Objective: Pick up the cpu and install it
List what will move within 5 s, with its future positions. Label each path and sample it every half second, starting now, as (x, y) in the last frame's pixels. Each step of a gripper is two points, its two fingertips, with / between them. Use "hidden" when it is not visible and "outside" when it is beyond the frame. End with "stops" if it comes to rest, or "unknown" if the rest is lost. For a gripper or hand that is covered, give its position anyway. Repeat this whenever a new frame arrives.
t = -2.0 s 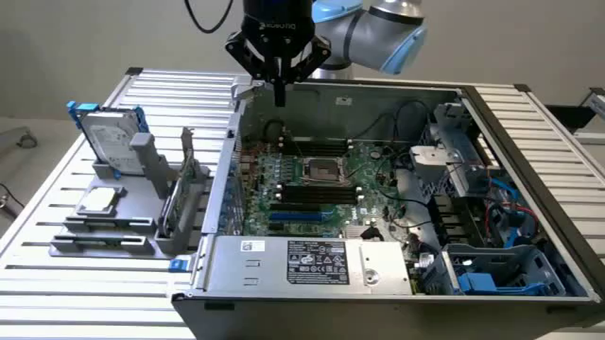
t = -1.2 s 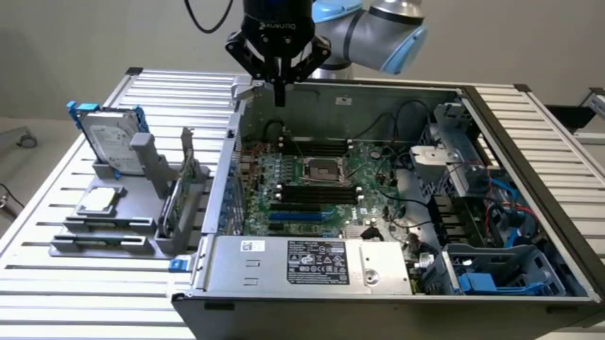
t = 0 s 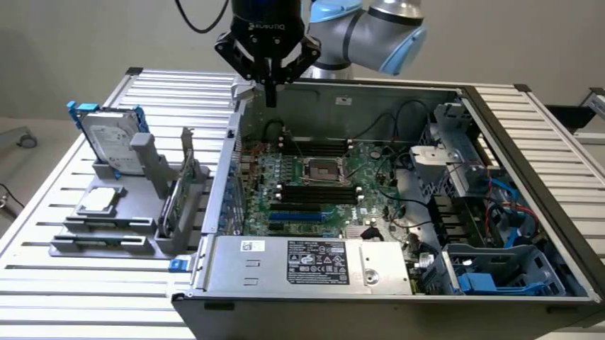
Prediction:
gripper: (270, 103)/(270, 103) (253, 105)/(253, 105) (236, 106)/(236, 106) (220, 108)/(219, 108) (203, 110)/(203, 110) (187, 112)/(187, 112) (171, 114)/(170, 114) (154, 116)/(154, 116) (138, 118)/(138, 118) (124, 121)/(123, 121) (111, 123)/(111, 123)

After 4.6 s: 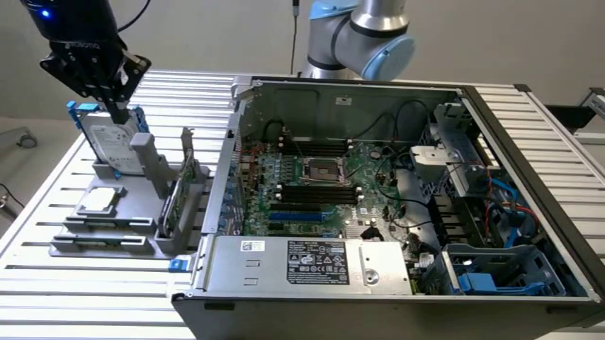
gripper: (121, 121)/(121, 121) (109, 124)/(108, 124) (97, 127)/(97, 126) (85, 130)/(85, 129) (75, 133)/(74, 133) (71, 134)/(71, 134) (71, 134)/(71, 134) (71, 134)/(71, 134) (75, 134)/(66, 134) (82, 135)/(60, 133) (87, 138)/(59, 137)

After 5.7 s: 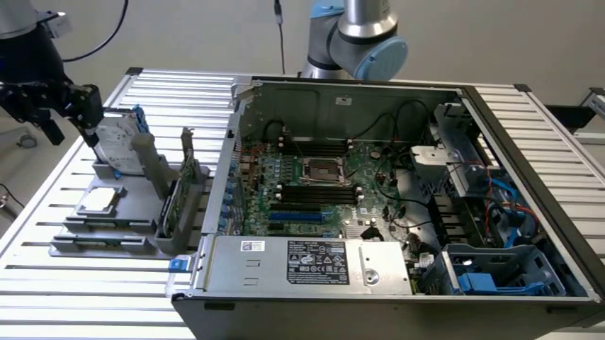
gripper: (92, 144)/(60, 142) (95, 149)/(63, 147) (97, 153)/(65, 151) (99, 157)/(68, 156) (101, 162)/(70, 161) (103, 167)/(71, 166) (104, 172)/(73, 171) (106, 176)/(75, 176) (107, 182)/(77, 181) (109, 187)/(78, 186) (111, 192)/(80, 191)

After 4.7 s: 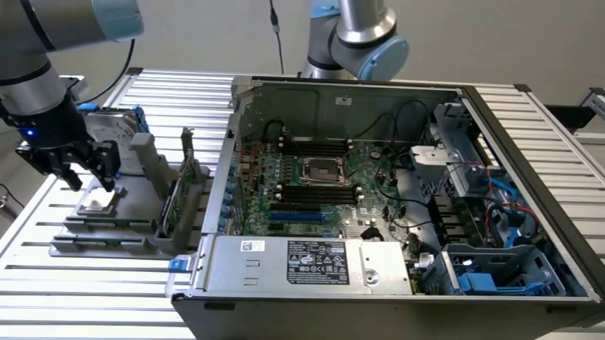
gripper: (110, 189)/(79, 188) (111, 193)/(81, 193) (113, 197)/(83, 196) stops

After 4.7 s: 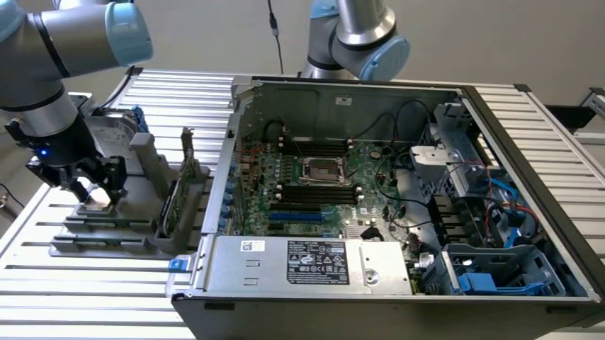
silver CPU chip: (97, 200) (97, 200) (98, 200) (98, 200) (97, 197) (93, 192) (87, 184) (82, 176) (78, 169) (75, 157) (72, 146)
gripper: (115, 200)/(86, 199) (115, 200)/(85, 200) (114, 200)/(87, 200) (114, 200)/(88, 200) (112, 199)/(86, 198) (108, 194)/(82, 193) (103, 186)/(76, 185) (97, 177)/(69, 176) (91, 168)/(62, 167) (86, 158)/(55, 157) (83, 147)/(52, 146)

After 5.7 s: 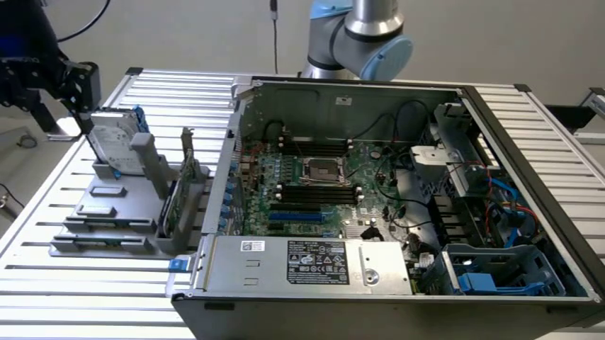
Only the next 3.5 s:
silver CPU chip: (68, 129) (77, 121) (86, 113) (94, 104) (103, 96) (117, 94) (133, 93) (148, 92)
gripper: (86, 131)/(53, 130) (90, 119)/(56, 117) (99, 107)/(63, 106) (109, 101)/(73, 99) (121, 97)/(86, 95) (135, 95)/(99, 94) (150, 95)/(115, 93) (167, 93)/(132, 91)

